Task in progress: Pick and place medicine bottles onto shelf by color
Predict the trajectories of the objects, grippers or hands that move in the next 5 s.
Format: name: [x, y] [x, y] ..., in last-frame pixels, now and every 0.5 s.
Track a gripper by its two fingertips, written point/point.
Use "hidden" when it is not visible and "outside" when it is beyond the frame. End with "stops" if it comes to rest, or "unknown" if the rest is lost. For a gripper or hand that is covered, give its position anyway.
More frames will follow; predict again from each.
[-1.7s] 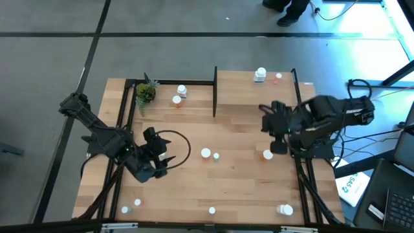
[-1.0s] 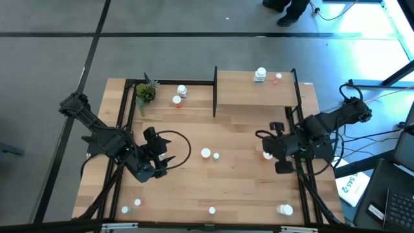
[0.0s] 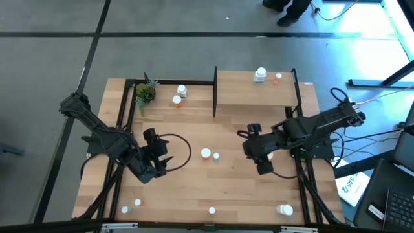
robot's right gripper: [246, 158]/[244, 148] [232, 159]/[229, 150] [220, 159]/[219, 151] [218, 161]/[218, 153] [217, 162]/[216, 153] [215, 162]/[214, 154] [215, 161]/[215, 153] [216, 162]/[216, 149] [217, 163]/[216, 150] stops

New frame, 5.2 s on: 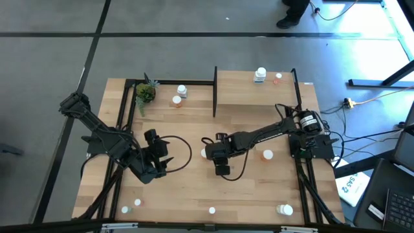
robot's left gripper: [170, 144]/[173, 157] [170, 144]/[173, 157] [170, 144]/[173, 157] [170, 144]/[173, 157] [171, 142]/[175, 155] [171, 137]/[177, 150] [171, 133]/[177, 146] [172, 129]/[179, 141] [172, 117]/[180, 128] stops
robot's right gripper: [216, 159]/[216, 153] [216, 159]/[216, 154] [216, 157]/[216, 152] [216, 155]/[216, 149] [215, 144]/[215, 138] [221, 121]/[223, 115] [227, 99]/[229, 94] [237, 77]/[240, 73] [239, 75]/[243, 71] stops

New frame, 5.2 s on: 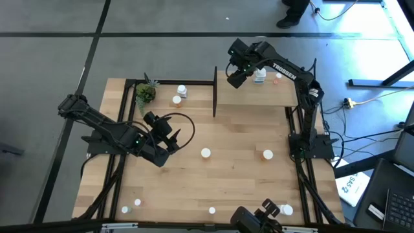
robot's left gripper: [172, 118]/[180, 129] [172, 118]/[180, 129] [172, 118]/[180, 129] [172, 118]/[180, 129] [172, 118]/[180, 129] [172, 118]/[180, 129] [172, 118]/[180, 129] [172, 124]/[180, 135] [171, 137]/[177, 149] [171, 146]/[173, 160] [189, 151]/[186, 165]
robot's right gripper: [240, 77]/[244, 74] [240, 77]/[244, 74] [239, 77]/[243, 73] [239, 76]/[244, 72] [240, 74]/[245, 70] [240, 69]/[245, 64] [235, 81]/[238, 74] [232, 99]/[234, 91] [229, 129]/[229, 121] [230, 159]/[229, 150] [237, 154]/[238, 145]

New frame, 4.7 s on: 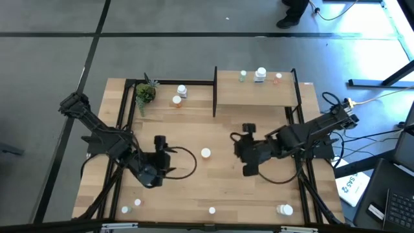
robot's left gripper: [177, 152]/[176, 167] [195, 147]/[192, 161] [206, 146]/[203, 158] [207, 148]/[205, 160] [209, 147]/[207, 159] [208, 148]/[206, 160] [208, 150]/[206, 161] [208, 146]/[206, 158] [208, 147]/[206, 157] [207, 149]/[207, 157] [208, 141]/[208, 149]

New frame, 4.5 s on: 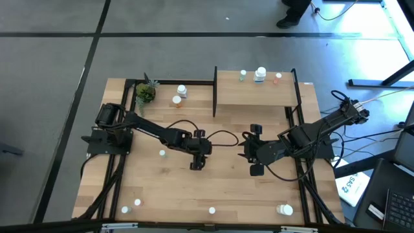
orange bottle with white cap: hidden hidden hidden [208, 79] [216, 85] [223, 91] [228, 95] stops
robot's left gripper: [207, 149]/[207, 157] [208, 141]/[208, 149] [207, 105]/[208, 114] [208, 75]/[210, 84] [222, 77]/[223, 86] [228, 87]/[228, 95] [227, 90]/[228, 98] stops
robot's right gripper: [238, 154]/[238, 146] [240, 148]/[240, 140] [245, 139]/[247, 131] [246, 134]/[248, 126] [246, 130]/[248, 122] [247, 130]/[249, 122] [247, 130]/[250, 122] [248, 119]/[252, 112] [248, 121]/[252, 114] [246, 131]/[249, 123] [246, 131]/[249, 123]

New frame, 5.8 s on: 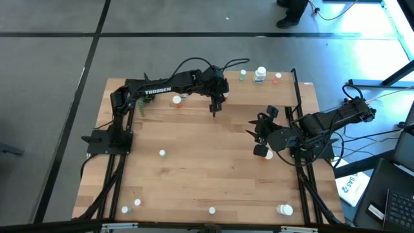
robot's left gripper: [224, 91]/[225, 99] [225, 88]/[225, 99] [224, 86]/[226, 98] [225, 83]/[226, 96] [225, 93]/[225, 106] [219, 102]/[220, 108] [220, 106]/[220, 106] [221, 100]/[221, 100] [223, 95]/[223, 95] [224, 87]/[224, 87] [225, 87]/[225, 87]

